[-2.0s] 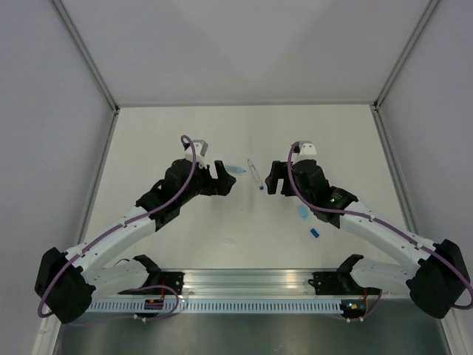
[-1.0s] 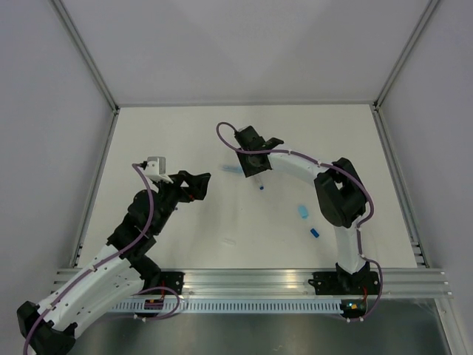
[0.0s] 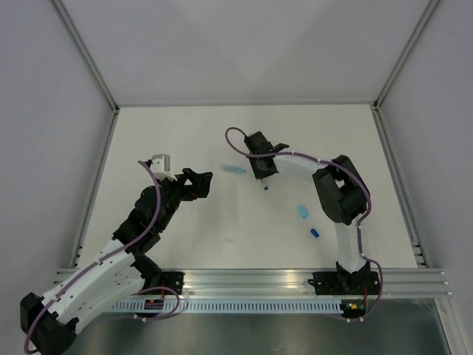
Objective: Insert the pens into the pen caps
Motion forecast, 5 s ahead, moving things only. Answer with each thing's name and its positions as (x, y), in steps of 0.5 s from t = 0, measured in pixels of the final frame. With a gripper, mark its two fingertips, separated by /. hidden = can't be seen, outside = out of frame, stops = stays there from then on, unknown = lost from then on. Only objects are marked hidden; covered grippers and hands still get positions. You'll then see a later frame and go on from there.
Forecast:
white pen with blue end: (261, 174) (258, 180) (249, 186) (248, 178) (245, 176) (245, 181) (245, 185) (243, 187) (238, 189) (221, 179) (205, 172)
robot's left gripper: (189, 174)/(211, 172) (208, 182)/(225, 180) (229, 182)/(240, 185) (241, 186)/(247, 195) (246, 193)/(250, 200) (249, 197)/(249, 197) (251, 200)/(251, 201) (251, 199)/(251, 204) (251, 200)/(251, 201) (240, 186)/(241, 187) (206, 172)/(208, 172)
robot's right gripper: (262, 176)/(262, 176) (267, 178)/(267, 178) (249, 189)/(249, 189) (250, 176)/(250, 176) (244, 180)/(244, 180) (241, 183)/(242, 183) (241, 170)/(243, 170) (240, 177)/(241, 177) (237, 179)/(243, 176) (274, 186)/(290, 184) (290, 195)/(304, 189)

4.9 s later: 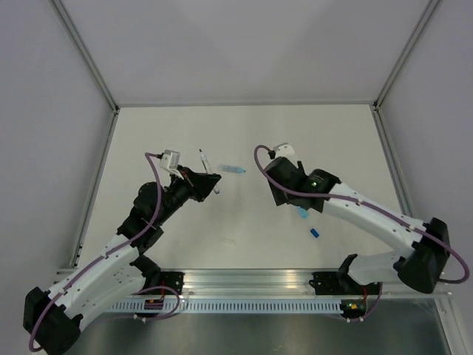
white pen with blue end: (209, 172) (195, 172) (184, 172) (183, 172) stops
robot's left gripper: (217, 174)/(219, 175) (193, 171)/(196, 171) (193, 173)/(195, 172) (193, 173)/(195, 173) (190, 173)/(193, 173) stops
robot's right gripper: (281, 194)/(297, 188) (302, 212)/(317, 208) (305, 229)/(320, 226) (304, 234)/(319, 231) (306, 238)/(316, 236) (307, 239)/(317, 238) (307, 240)/(317, 238) (307, 239)/(317, 239) (303, 229)/(313, 230) (303, 226)/(315, 226) (297, 201)/(310, 195)

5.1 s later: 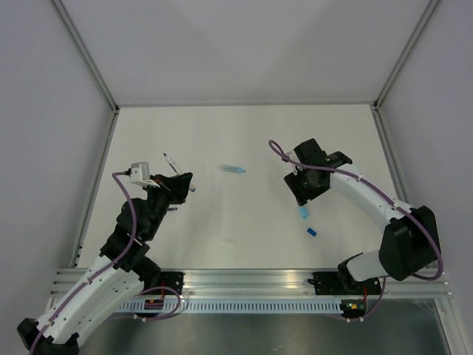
white pen with blue end: (180, 172) (177, 172) (177, 172) (177, 172) (177, 172) (177, 172) (177, 172) (203, 175) (244, 193) (249, 196) (251, 198)
dark blue pen cap: (312, 232) (312, 232) (312, 232) (313, 232) (313, 232) (313, 233) hidden hidden (269, 161) (264, 164) (257, 167)
robot's left gripper: (188, 173)/(191, 172) (187, 172)/(189, 172) (187, 172)/(189, 172) (186, 172)/(189, 172) (186, 172)/(188, 172) (186, 172)/(188, 172) (186, 172)/(188, 172) (209, 177)/(211, 177) (252, 200)/(253, 201) (257, 204)/(258, 206) (257, 206)/(258, 208)
robot's right gripper: (299, 204)/(312, 196) (305, 226)/(312, 216) (311, 234)/(318, 224) (311, 240)/(316, 231) (312, 240)/(316, 231) (311, 240)/(315, 232) (308, 235)/(310, 233) (302, 179)/(305, 177) (265, 162)/(268, 161) (260, 165)/(261, 163) (254, 169)/(256, 167)

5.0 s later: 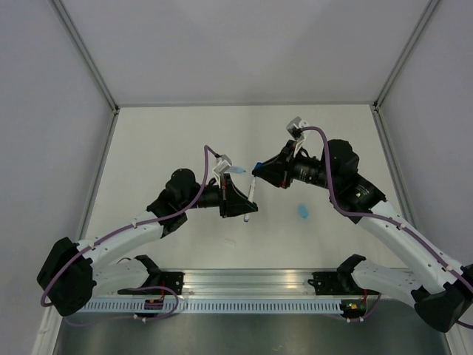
white pen with blue end: (251, 198) (250, 200) (248, 203) (246, 202) (247, 200) (247, 200) (246, 202) (245, 200) (245, 198) (242, 196) (238, 196)
dark blue pen cap: (257, 167) (256, 174) (254, 179) (254, 179) (255, 178) (254, 178) (254, 181) (250, 180) (250, 178) (245, 176) (239, 177)
robot's left gripper: (257, 206)/(258, 208) (257, 208)/(258, 209) (255, 210)/(256, 211) (252, 209)/(253, 211) (252, 206)/(253, 208) (253, 207)/(253, 208) (252, 208)/(253, 210) (252, 208)/(252, 210) (252, 205)/(253, 207) (249, 201)/(250, 203) (246, 201)/(247, 204)
robot's right gripper: (254, 169)/(256, 167) (252, 176)/(253, 174) (251, 181)/(252, 179) (250, 183)/(251, 181) (252, 181)/(253, 179) (251, 182)/(252, 180) (251, 185)/(252, 182) (248, 186)/(249, 182) (246, 193)/(250, 186) (256, 202)/(260, 190) (247, 173)/(252, 159)

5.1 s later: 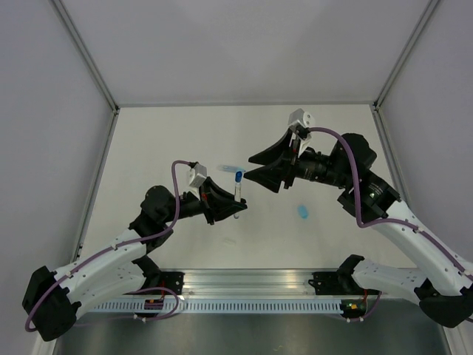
white pen with blue end: (238, 196) (238, 196) (238, 196) (238, 196) (238, 196) (237, 197) (236, 197) (235, 196) (232, 197) (228, 197) (226, 198)
dark blue pen cap: (239, 177) (239, 177) (238, 175) (236, 173) (236, 172) (235, 175) (236, 175) (238, 173) (234, 174) (229, 177) (226, 178)
robot's left gripper: (246, 201)/(247, 204) (246, 201)/(247, 204) (246, 201)/(247, 204) (246, 201)/(247, 204) (246, 201)/(247, 204) (246, 202)/(246, 205) (243, 204)/(243, 207) (242, 201)/(243, 204) (239, 201)/(240, 204) (236, 202)/(237, 204) (234, 202)/(235, 205)
robot's right gripper: (245, 172)/(250, 159) (236, 177)/(239, 163) (231, 179)/(234, 167) (231, 178)/(235, 167) (228, 177)/(231, 168) (231, 176)/(231, 173) (231, 178)/(232, 175) (232, 173)/(233, 171) (229, 175)/(229, 172) (223, 178)/(223, 175) (220, 179)/(222, 176)

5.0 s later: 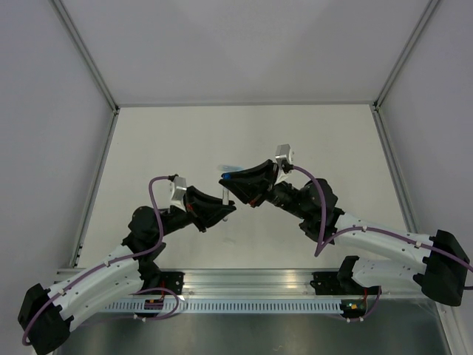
white pen with blue end: (225, 198) (223, 195) (227, 199) (225, 195) (216, 181) (213, 178) (212, 178) (205, 176) stops
dark blue pen cap: (226, 178) (222, 175) (228, 202) (251, 225) (283, 231) (287, 203) (281, 174) (271, 168) (268, 166) stops
robot's left gripper: (234, 202)/(235, 204) (233, 198)/(234, 201) (238, 203)/(238, 206) (237, 200)/(238, 202) (222, 182)/(224, 183) (219, 181)/(221, 181) (218, 180)/(221, 181) (212, 178)/(214, 178) stops
robot's right gripper: (220, 180)/(222, 176) (216, 189)/(220, 178) (223, 194)/(231, 175) (240, 175)/(253, 161) (260, 184)/(277, 180) (280, 197)/(297, 197) (293, 158)/(309, 161) (268, 155)/(277, 158) (267, 160)/(276, 164) (267, 161)/(273, 164) (268, 163)/(272, 164)

